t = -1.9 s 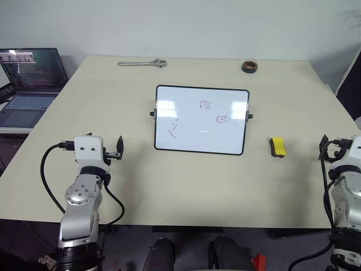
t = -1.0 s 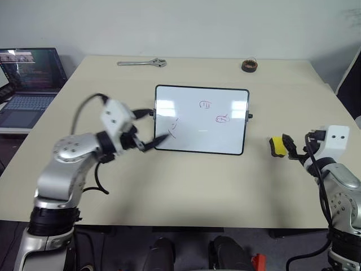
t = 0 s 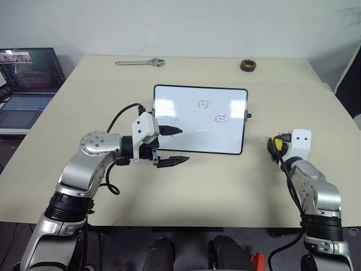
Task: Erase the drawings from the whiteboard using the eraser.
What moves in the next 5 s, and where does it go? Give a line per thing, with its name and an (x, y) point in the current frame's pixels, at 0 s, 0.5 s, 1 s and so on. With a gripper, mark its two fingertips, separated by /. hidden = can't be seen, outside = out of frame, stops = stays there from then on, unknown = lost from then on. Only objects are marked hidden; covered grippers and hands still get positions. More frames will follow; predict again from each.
yellow and black eraser: (278, 147) (271, 136) (236, 116) (223, 124) (223, 120) (221, 122) (228, 121) (236, 119) (232, 116) (226, 117) (227, 127)
left gripper: (183, 132)/(190, 158) (169, 134)/(181, 155) (168, 128)/(183, 147) (172, 128)/(186, 148) (172, 128)/(187, 148) (173, 129)/(187, 150) (175, 130)/(190, 150) (178, 130)/(192, 151) (178, 131)/(192, 151) (178, 132)/(192, 152) (157, 122)/(174, 138)
right gripper: (269, 140)/(284, 136) (262, 130)/(277, 129) (226, 113)/(241, 110) (216, 124)/(228, 118) (216, 121)/(228, 115) (215, 123)/(226, 116) (222, 122)/(234, 115) (230, 120)/(241, 114) (225, 117)/(237, 111) (220, 119)/(231, 112) (217, 128)/(230, 121)

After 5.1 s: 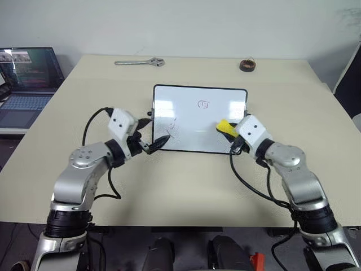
yellow and black eraser: (227, 129) (231, 143) (214, 103) (197, 118) (207, 113) (215, 102) (210, 110) (222, 104) (218, 118) (214, 132) (205, 138)
left gripper: (152, 120)/(170, 135) (142, 127)/(162, 139) (143, 127)/(163, 139) (143, 130)/(162, 143) (145, 131)/(165, 144) (146, 130)/(166, 143) (147, 130)/(167, 143) (141, 132)/(161, 144) (130, 132)/(151, 142) (119, 132)/(142, 140) (117, 135)/(140, 145)
right gripper: (217, 129)/(230, 123) (217, 142)/(232, 137) (204, 102)/(218, 97) (191, 120)/(201, 112) (201, 115)/(211, 107) (208, 104)/(220, 97) (204, 112)/(214, 105) (215, 105)/(227, 99) (208, 118)/(221, 112) (201, 131)/(215, 125) (194, 139)/(207, 132)

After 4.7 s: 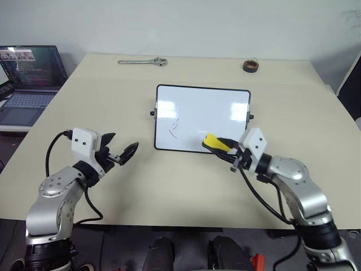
yellow and black eraser: (216, 144) (198, 134) (180, 123) (181, 118) (176, 126) (201, 130) (233, 131) (265, 132) (277, 145) (277, 144) (280, 146)
left gripper: (116, 133)/(139, 142) (118, 136)/(140, 147) (121, 139)/(142, 152) (123, 145)/(143, 158) (123, 147)/(143, 160) (147, 145)/(163, 161) (175, 142)/(188, 162) (204, 138)/(213, 163) (228, 139)/(232, 167) (207, 140)/(216, 163) (125, 130)/(151, 136)
right gripper: (202, 144)/(217, 138) (188, 136)/(200, 128) (175, 128)/(182, 117) (175, 123)/(183, 112) (171, 130)/(178, 120) (195, 132)/(204, 125) (225, 131)/(237, 126) (256, 129)/(271, 128) (269, 140)/(284, 136) (265, 138)/(286, 132) (271, 146)/(298, 145)

